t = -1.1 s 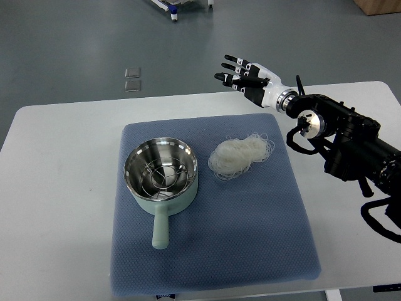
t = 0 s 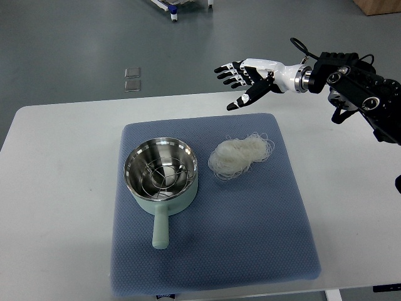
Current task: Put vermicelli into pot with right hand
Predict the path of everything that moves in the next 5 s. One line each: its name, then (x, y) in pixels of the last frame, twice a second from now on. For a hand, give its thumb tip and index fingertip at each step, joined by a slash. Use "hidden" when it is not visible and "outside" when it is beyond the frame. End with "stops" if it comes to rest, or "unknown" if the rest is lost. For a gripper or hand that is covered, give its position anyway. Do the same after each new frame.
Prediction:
white vermicelli bundle: (239, 156) (239, 156) (239, 156) (238, 157) (230, 144) (223, 131) (215, 117) (183, 134) (157, 152) (155, 172) (155, 176)
black and white robot hand: (228, 108)/(215, 71) (244, 153)/(212, 123) (248, 163)/(216, 135) (246, 167)/(215, 139) (235, 152)/(207, 128) (224, 137)/(200, 116) (214, 122)/(192, 104) (182, 139)/(159, 120) (158, 154)/(133, 136) (167, 164)/(138, 152) (164, 139)/(140, 120)

